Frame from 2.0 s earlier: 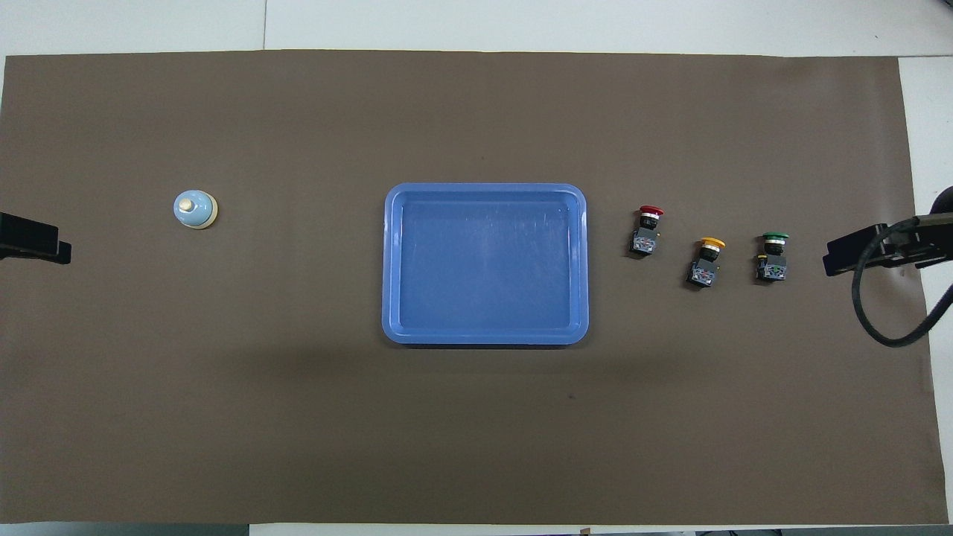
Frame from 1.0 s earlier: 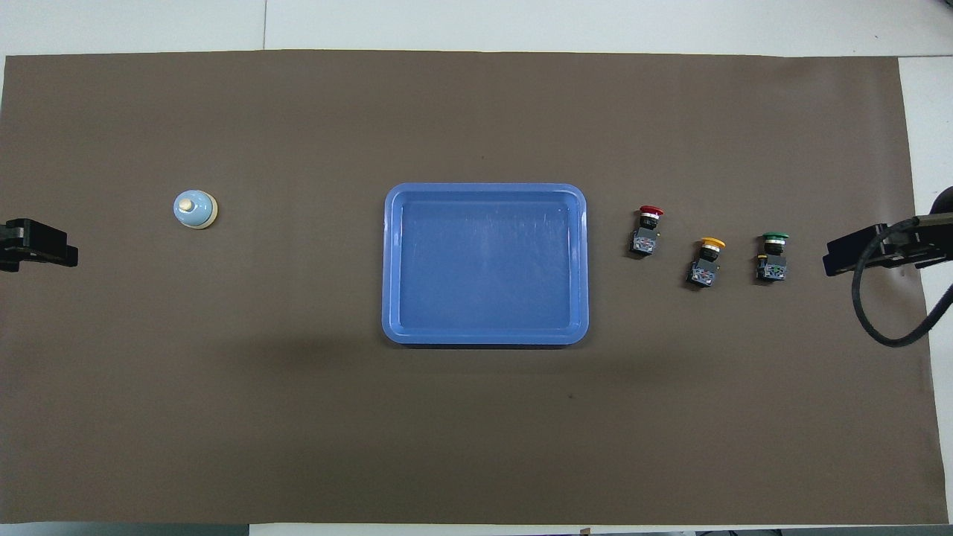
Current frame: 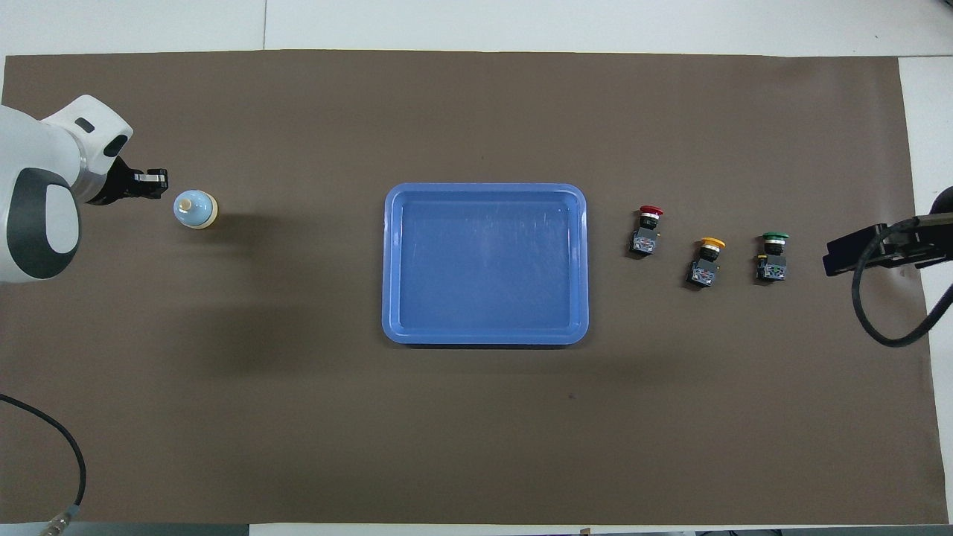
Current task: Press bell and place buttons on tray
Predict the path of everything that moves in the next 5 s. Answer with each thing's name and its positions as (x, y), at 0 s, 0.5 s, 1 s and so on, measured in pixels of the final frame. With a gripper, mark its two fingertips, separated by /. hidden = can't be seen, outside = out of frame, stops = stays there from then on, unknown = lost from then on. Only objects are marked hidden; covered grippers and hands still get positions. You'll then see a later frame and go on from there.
robot's left gripper: (149, 189)/(148, 189) (161, 191)/(161, 191) (169, 193)/(169, 193) (172, 196)/(172, 196) (176, 194)/(175, 194) (174, 193)/(174, 193) (121, 184)/(100, 186) (73, 232)/outside (86, 261)/(8, 270) (91, 266)/(11, 273) (96, 259)/(18, 267)
robot's right gripper: (916, 257)/(832, 265) (916, 257)/(832, 265) (916, 257)/(832, 265) (916, 257)/(832, 265) (916, 257)/(832, 265) (916, 257)/(832, 265) (916, 257)/(832, 265) (916, 257)/(832, 265) (916, 258)/(832, 266) (892, 259)/(810, 265) (774, 264)/(704, 256)

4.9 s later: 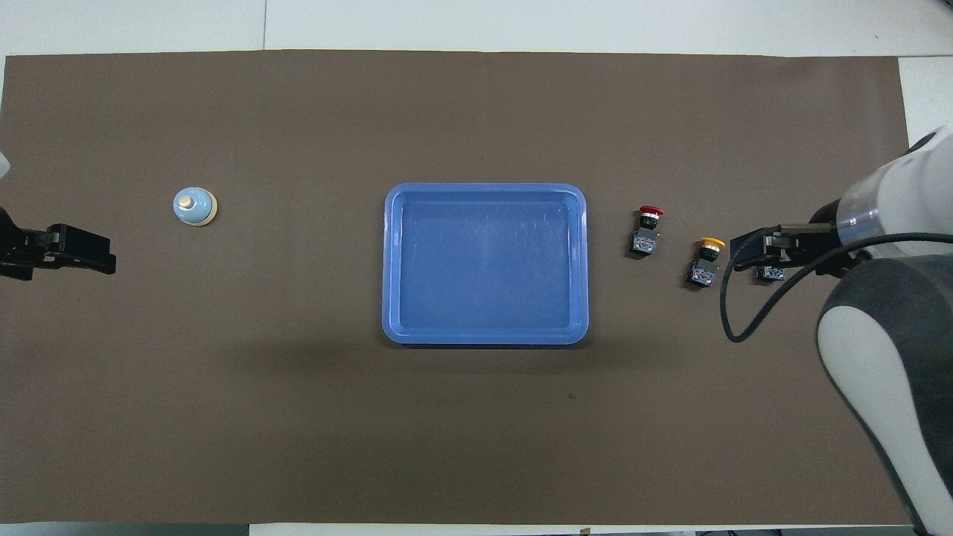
red-capped push button: (646, 231) (646, 231) (646, 231) (646, 231) (646, 230) (642, 224) (617, 214) (539, 252) stops
robot's right gripper: (793, 266)/(719, 260) (718, 250)/(658, 239) (683, 251)/(631, 240) (671, 244)/(621, 234) (658, 240)/(629, 233) (654, 236)/(631, 231) (606, 229)/(582, 225) (547, 259)/(524, 256) (544, 264)/(521, 262) (596, 260)/(541, 249) (715, 242)/(655, 226)

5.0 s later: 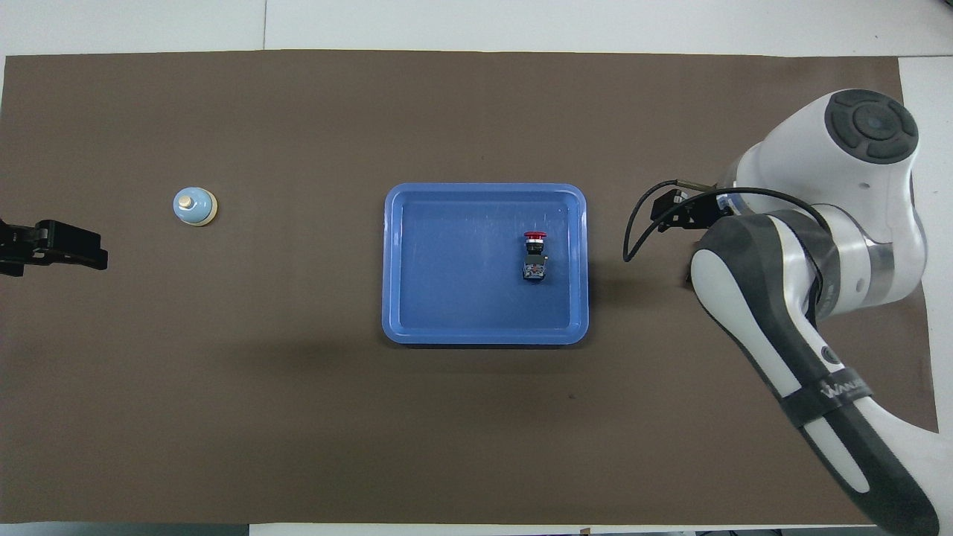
yellow-capped push button: hidden (706, 262) (706, 262) (705, 262) (702, 253) (655, 240) (562, 243) hidden hidden hidden (485, 264)
robot's right gripper: (722, 242)/(663, 226) (749, 262)/(696, 243) (730, 269)/(680, 251) (713, 271)/(681, 260) (707, 272)/(686, 264) (672, 240)/(649, 234) (561, 249)/(537, 243) (491, 268)/(469, 262) (504, 272)/(470, 261) (548, 255)/(498, 231) (695, 230)/(635, 213)

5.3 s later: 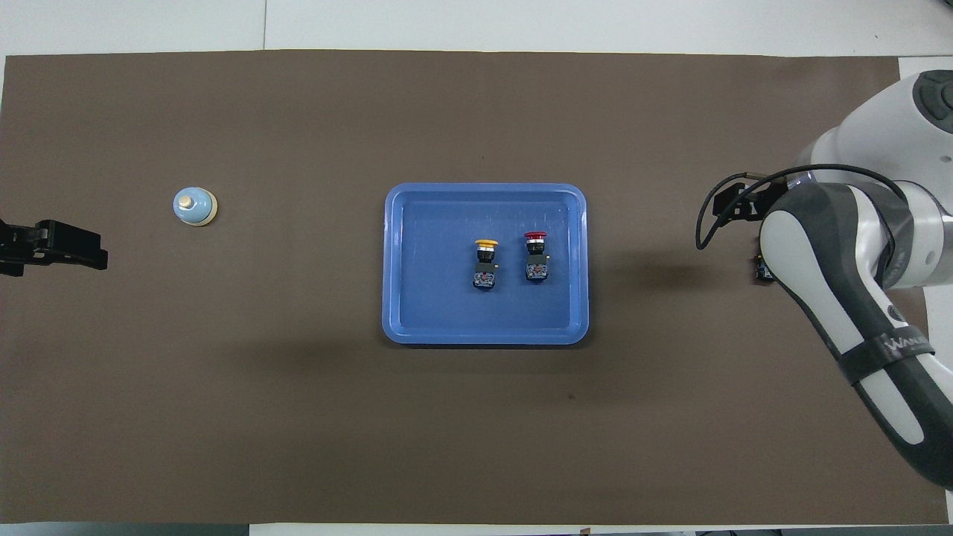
green-capped push button: (773, 258) (773, 258) (773, 258) (774, 257) (770, 252) (728, 231) (622, 220) (546, 237) hidden hidden (448, 272)
robot's right gripper: (779, 231)/(719, 220) (803, 254)/(749, 244) (803, 265)/(751, 255) (795, 271)/(755, 264) (781, 267)/(759, 263) (746, 241)/(722, 238) (623, 234)/(598, 229) (510, 271)/(484, 268) (457, 278)/(434, 275) (460, 285)/(436, 283) (513, 259)/(459, 245)

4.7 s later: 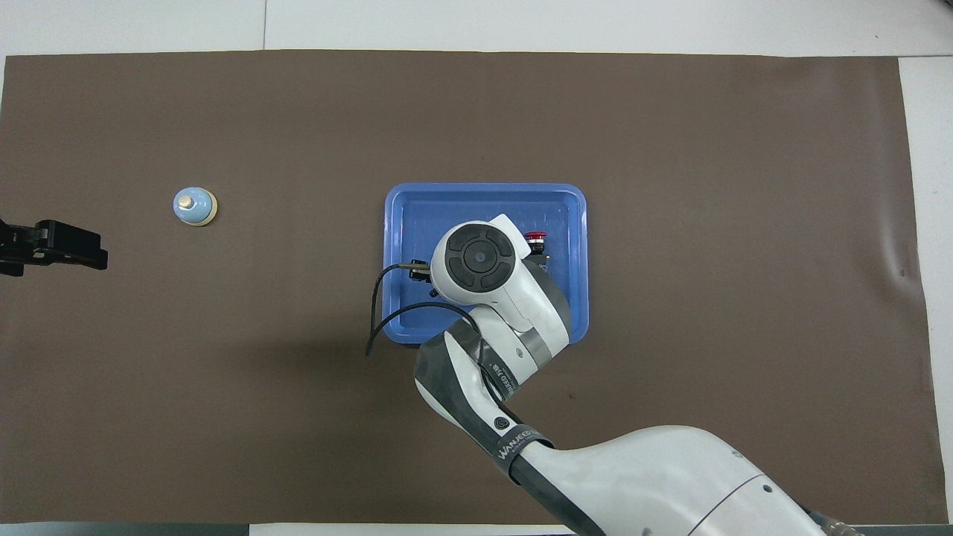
robot's left gripper: (89, 257)/(11, 265) (89, 257)/(11, 265) (89, 257)/(11, 265) (89, 257)/(11, 265) (90, 247)/(12, 255) (111, 227)/(88, 230) (166, 198)/(165, 198) (171, 183)/(170, 183) (174, 185)/(173, 185) (178, 192)/(178, 192) (159, 178)/(157, 178)
robot's right gripper: (472, 284)/(434, 278) (551, 240)/(495, 221) (678, 216)/(614, 206) (801, 224)/(730, 226) (904, 269)/(821, 274) (915, 264)/(829, 270) stops

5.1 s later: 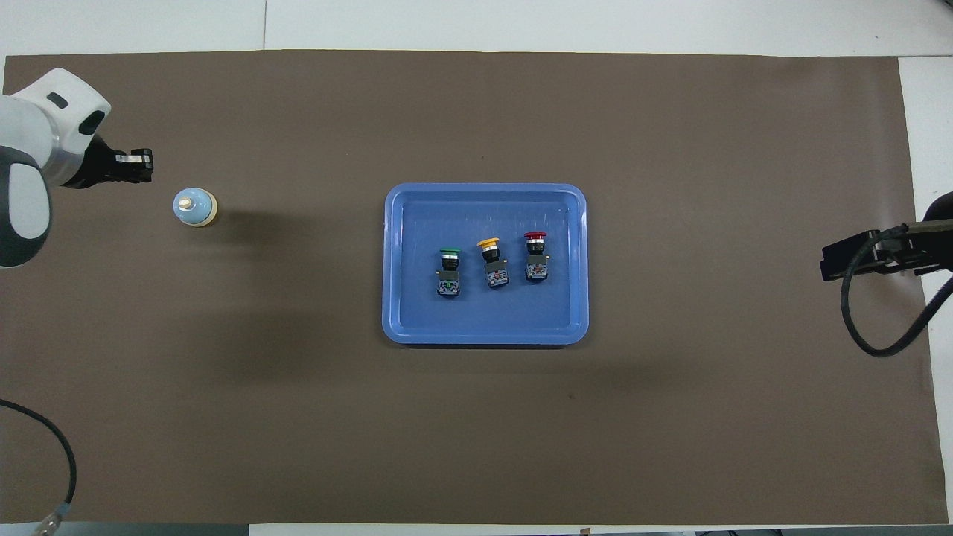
robot's left gripper: (143, 172)/(137, 173) (84, 206)/(23, 215) (56, 263)/outside (63, 240)/outside (69, 240)/outside (66, 241)/outside (74, 240)/outside (71, 235)/outside (77, 235)/(0, 246) stops

